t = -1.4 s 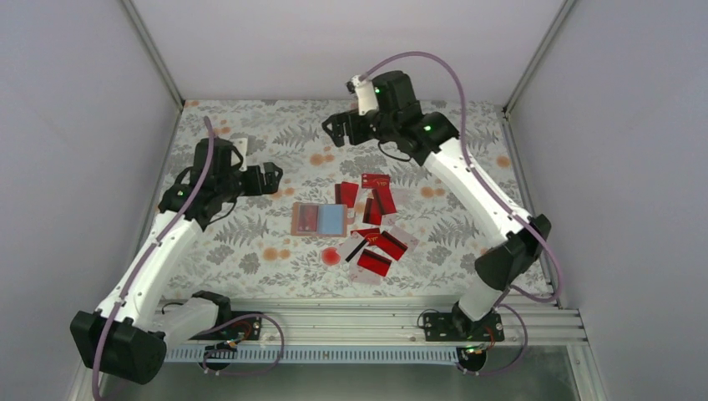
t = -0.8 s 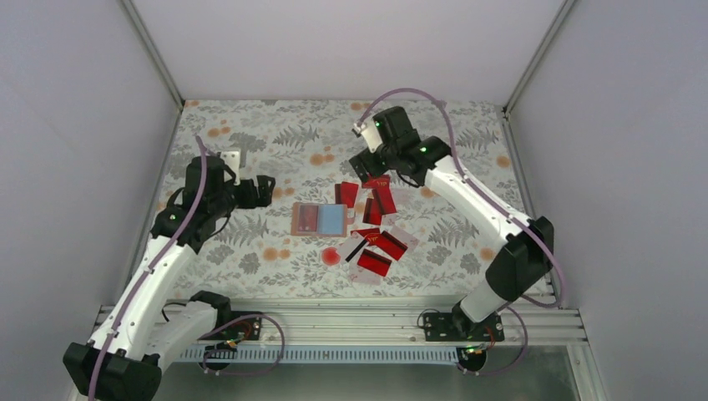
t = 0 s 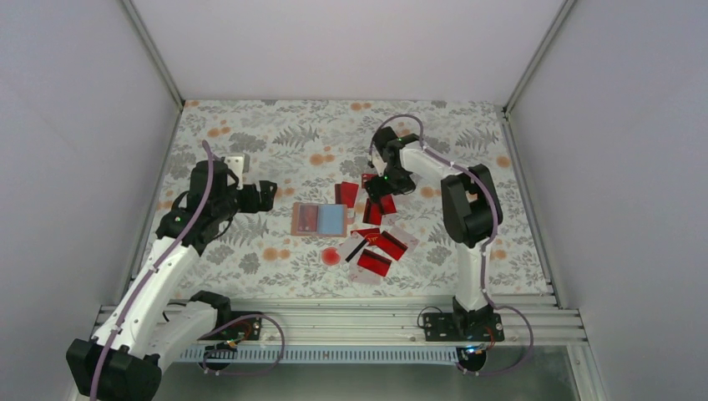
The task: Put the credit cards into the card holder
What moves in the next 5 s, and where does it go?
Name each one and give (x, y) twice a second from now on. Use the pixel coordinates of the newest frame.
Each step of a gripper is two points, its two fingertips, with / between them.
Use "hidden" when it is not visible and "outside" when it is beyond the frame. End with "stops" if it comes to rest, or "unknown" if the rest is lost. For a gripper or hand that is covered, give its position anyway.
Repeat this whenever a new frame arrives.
red credit card: (384, 199) (383, 199) (383, 199) (381, 199) (378, 199) (377, 199) (376, 198) (367, 200) (352, 206) stops
robot's right gripper: (372, 202)/(397, 192) (374, 204)/(396, 198) (377, 204)/(395, 199) (371, 205)/(391, 199) (366, 202)/(387, 196) (366, 203)/(384, 197) (366, 202)/(383, 196) (362, 195)/(378, 189) (344, 198)/(370, 187) (351, 222)/(364, 197) (346, 212)/(355, 191)

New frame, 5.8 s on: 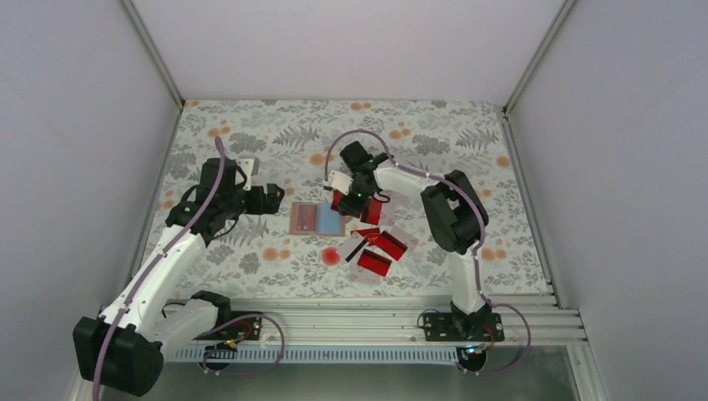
open card holder: (317, 219) (322, 219) (328, 219) stops
red credit card: (346, 203) (350, 198) (354, 193) (361, 185) (368, 182) (372, 183) (369, 179) (364, 172) (358, 165) (361, 158) (366, 163)
robot's left gripper: (250, 191)/(282, 192) (252, 191)/(283, 192) (286, 175)/(309, 175) (329, 178)/(341, 178) (361, 172)/(363, 172) (364, 176)/(370, 177) (365, 179)/(373, 180) (367, 181)/(368, 181) (352, 166)/(353, 167) (351, 153)/(351, 153) (355, 148)/(355, 148)
robot's right gripper: (342, 213)/(348, 198) (344, 212)/(352, 197) (348, 205)/(359, 190) (352, 194)/(365, 181) (363, 192)/(377, 179) (367, 195)/(381, 182) (368, 194)/(382, 182) (369, 191)/(383, 178) (363, 212)/(379, 195) (376, 190)/(391, 178) (396, 163)/(407, 160)

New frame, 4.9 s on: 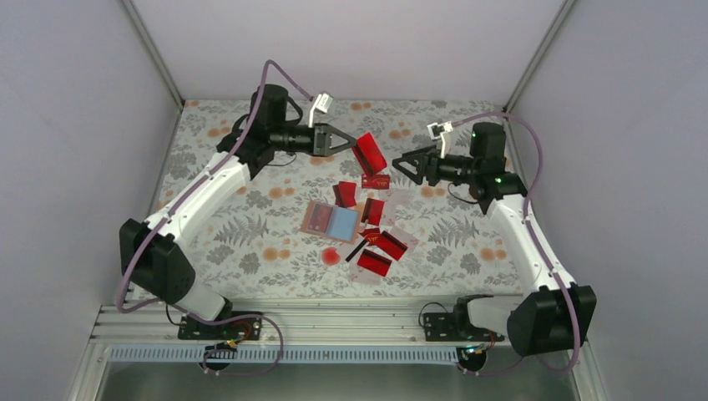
red credit card: (368, 154) (347, 179) (336, 183) stops
robot's left gripper: (354, 142)/(355, 142) (358, 181)/(368, 180) (330, 177)/(351, 179) (307, 190)/(326, 189) (296, 202)/(314, 202) (291, 205)/(308, 205) (290, 203)/(308, 203) (292, 201)/(309, 201) stops
robot's right gripper: (394, 162)/(403, 156) (397, 183)/(411, 183) (383, 199)/(403, 197) (366, 208)/(391, 210) (362, 206)/(386, 209) (366, 208)/(384, 211) (366, 207)/(385, 210) (371, 215)/(394, 218) (387, 228)/(410, 229) (378, 210)/(402, 201) (372, 247)/(386, 227)

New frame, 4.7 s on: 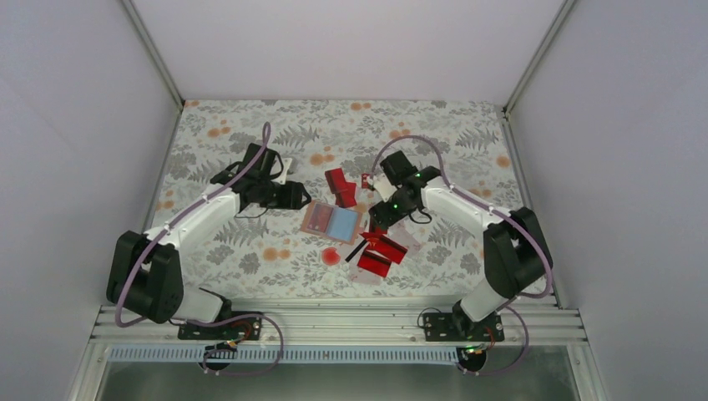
robot's right gripper: (373, 224)/(394, 209) (375, 253)/(387, 233) (381, 259)/(391, 238) (382, 254)/(391, 236) (382, 253)/(392, 234) (383, 254)/(390, 238) (381, 250)/(388, 235) (377, 242)/(386, 227) (379, 251)/(393, 228) (381, 247)/(392, 228) (381, 244)/(390, 230)

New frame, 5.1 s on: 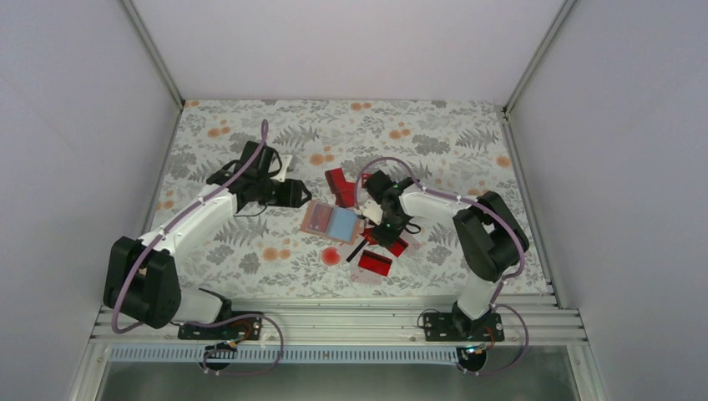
robot's right gripper: (381, 244)/(390, 230) (375, 235)/(385, 222) (379, 249)/(395, 230) (377, 245)/(390, 229) (373, 246)/(386, 231) (373, 252)/(387, 233) (380, 245)/(393, 228) (383, 244)/(393, 230) (382, 241)/(392, 228) (380, 237)/(391, 226) (366, 214)/(379, 204)

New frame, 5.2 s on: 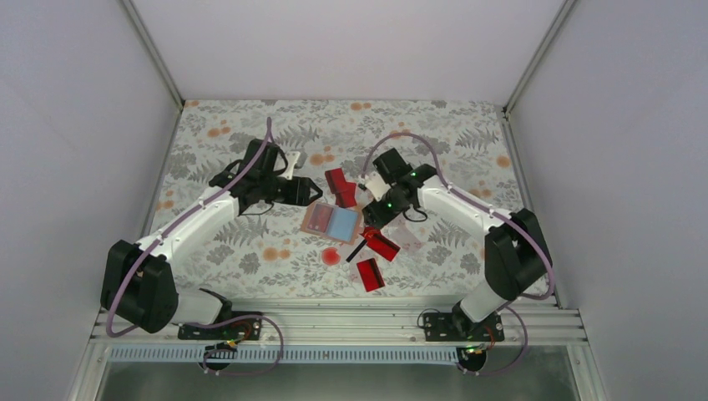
robot's right gripper: (366, 222)/(384, 208) (380, 254)/(396, 230) (373, 253)/(386, 231) stops

